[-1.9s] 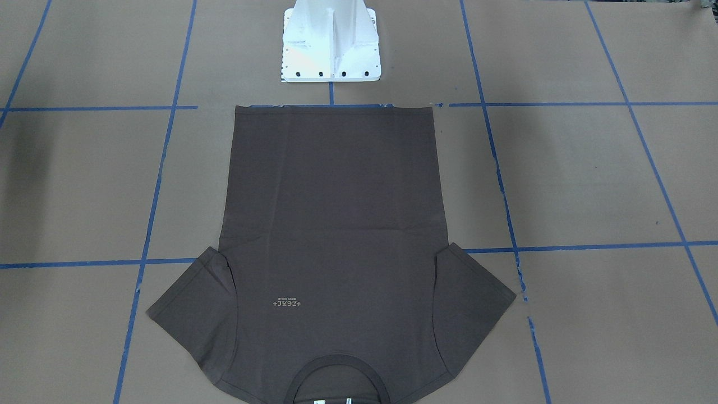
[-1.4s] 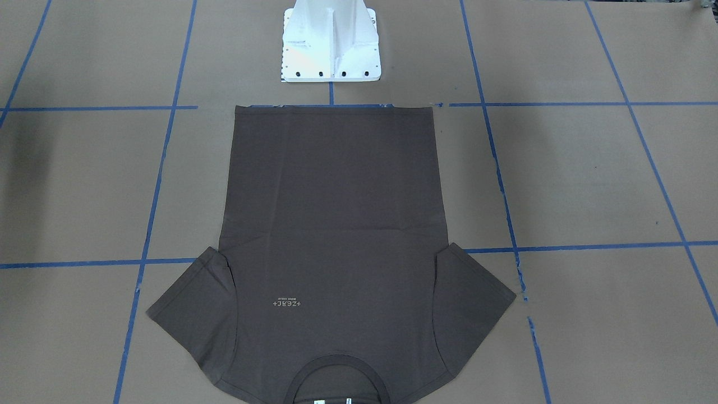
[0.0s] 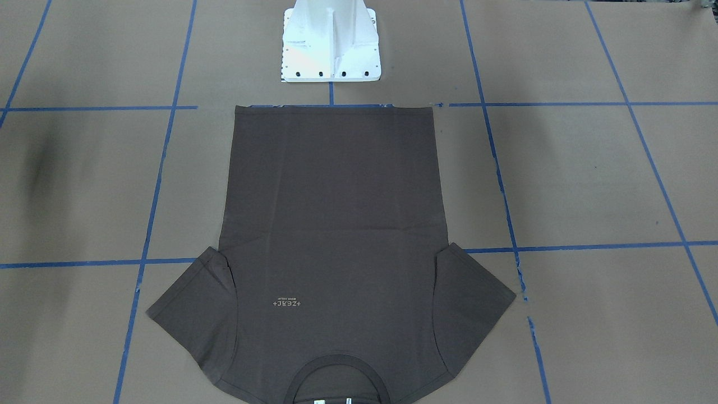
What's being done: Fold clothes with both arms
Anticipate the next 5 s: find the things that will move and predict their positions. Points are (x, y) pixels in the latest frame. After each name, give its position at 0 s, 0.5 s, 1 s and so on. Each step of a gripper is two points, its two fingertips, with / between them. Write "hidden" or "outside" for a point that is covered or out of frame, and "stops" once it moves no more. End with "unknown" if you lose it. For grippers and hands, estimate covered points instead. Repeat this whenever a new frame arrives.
robot's left gripper: outside outside outside outside outside outside outside outside outside (673, 184)/(633, 169) (600, 267)/(559, 268)
robot's right gripper: outside (91, 272)/(50, 269) (158, 308)/(125, 298) (168, 315)/(140, 305) (165, 315)/(140, 306) (157, 312)/(151, 310) (181, 313)/(181, 313) (257, 311)/(256, 311) (284, 314)/(271, 311) (289, 270)/(249, 265) (217, 215)/(180, 215)

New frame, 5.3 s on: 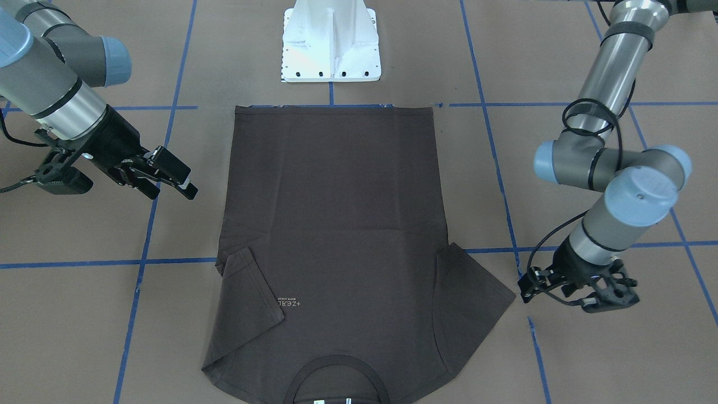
robot's left gripper: (565, 295)/(527, 299) (525, 293)/(491, 298) (517, 293)/(491, 297) (511, 296)/(498, 298) (483, 295)/(483, 295) (430, 289)/(429, 289) (409, 299)/(397, 302) (396, 243)/(369, 246) (398, 226)/(372, 227) stops
robot's right gripper: (195, 197)/(160, 197) (188, 197)/(154, 196) (188, 198)/(154, 197) (185, 201)/(151, 200) (182, 204)/(148, 202) (181, 206)/(147, 203) (191, 200)/(158, 197) (235, 147)/(205, 143) (245, 125)/(220, 116) (247, 118)/(226, 108) (248, 115)/(230, 107)

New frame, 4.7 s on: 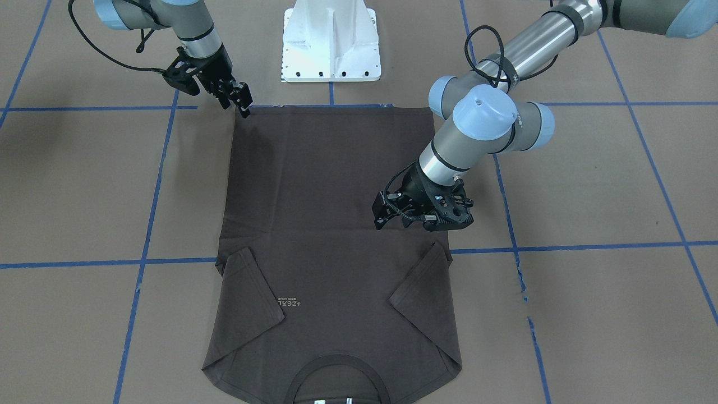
robot's left gripper: (402, 227)/(376, 228) (403, 226)/(377, 228) (404, 226)/(378, 228) (410, 223)/(385, 224) (429, 183)/(404, 184) (429, 128)/(408, 131) (430, 112)/(411, 117) (433, 108)/(415, 113) stops
robot's right gripper: (247, 117)/(228, 108) (248, 113)/(230, 105) (245, 112)/(233, 107) (242, 109)/(241, 109) stops

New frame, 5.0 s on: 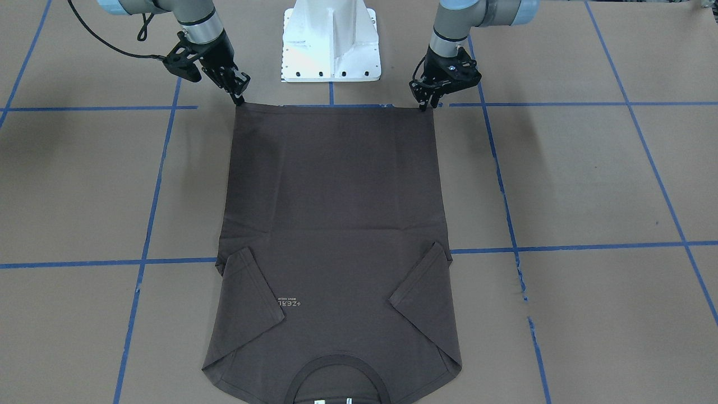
dark brown T-shirt: (333, 263) (333, 248) (333, 234) (333, 225) (335, 244) (337, 262) (338, 277) (339, 280) stops
robot's left gripper: (432, 109)/(421, 112) (425, 110)/(425, 110) (422, 93)/(422, 93) (416, 59)/(416, 59) (408, 116)/(408, 116) (437, 218)/(437, 218) (476, 281)/(476, 281) (477, 310)/(476, 310) (476, 328)/(474, 329) (509, 330)/(489, 335) (515, 322)/(495, 325)
robot's right gripper: (241, 104)/(240, 104) (241, 104)/(241, 104) (240, 94)/(239, 94) (232, 72)/(232, 72) (241, 122)/(240, 121) (234, 209)/(234, 209) (215, 276)/(214, 276) (216, 305)/(215, 305) (218, 313)/(215, 312) (239, 292)/(215, 280) (235, 231)/(211, 219)

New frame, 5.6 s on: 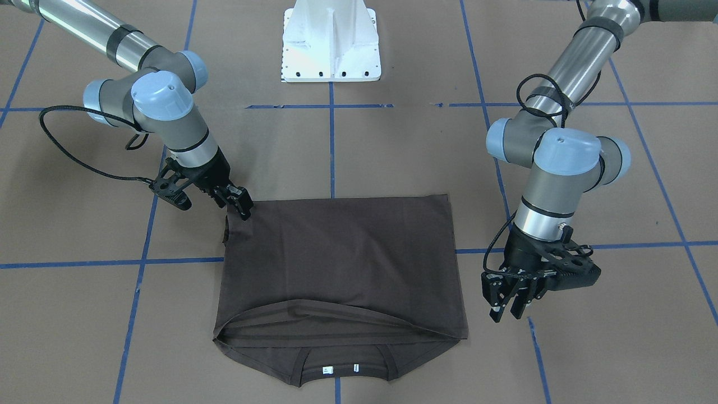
dark brown T-shirt: (340, 284) (322, 248) (304, 213) (293, 187) (289, 176) stops
robot's left gripper: (514, 319)/(495, 322) (514, 319)/(494, 322) (507, 316)/(487, 318) (485, 272)/(466, 272) (454, 194)/(437, 194) (422, 168)/(404, 169) (415, 166)/(396, 168) (417, 170)/(399, 172) (413, 176)/(407, 177) (420, 189)/(420, 189) (446, 295)/(446, 295)
robot's right gripper: (247, 218)/(225, 206) (239, 212)/(237, 211) (234, 146)/(234, 145) (250, 60)/(248, 60) (244, 79)/(221, 74) (202, 108)/(179, 101) (196, 116)/(173, 107) (197, 121)/(175, 112) (202, 126)/(179, 117) (215, 139)/(191, 129) (221, 147)/(197, 137)

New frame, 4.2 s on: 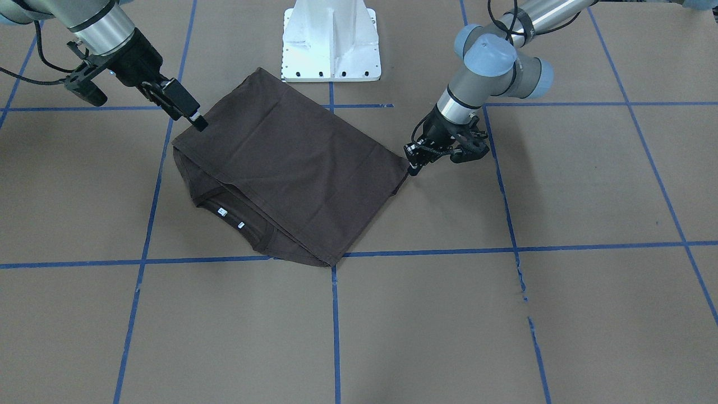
dark brown T-shirt: (288, 173) (288, 173) (288, 173) (288, 173) (288, 173) (288, 173) (292, 176) (299, 181) (306, 186) (322, 209) (340, 240)
robot's left gripper: (410, 176)/(410, 176) (432, 215)/(432, 215) (445, 305)/(445, 306) (439, 227)/(431, 229) (422, 178)/(405, 181) (414, 168)/(398, 171) (414, 169)/(400, 172) (407, 171)/(407, 172) (421, 190)/(420, 191) (430, 290)/(429, 290) (415, 326)/(411, 326)
robot's right gripper: (205, 129)/(182, 119) (217, 143)/(193, 133) (224, 148)/(199, 138) (225, 148)/(201, 139) (226, 148)/(201, 138) (227, 147)/(203, 138) (227, 147)/(202, 138) (228, 148)/(204, 138) (229, 150)/(204, 139) (234, 154)/(209, 143) (267, 158)/(240, 149)

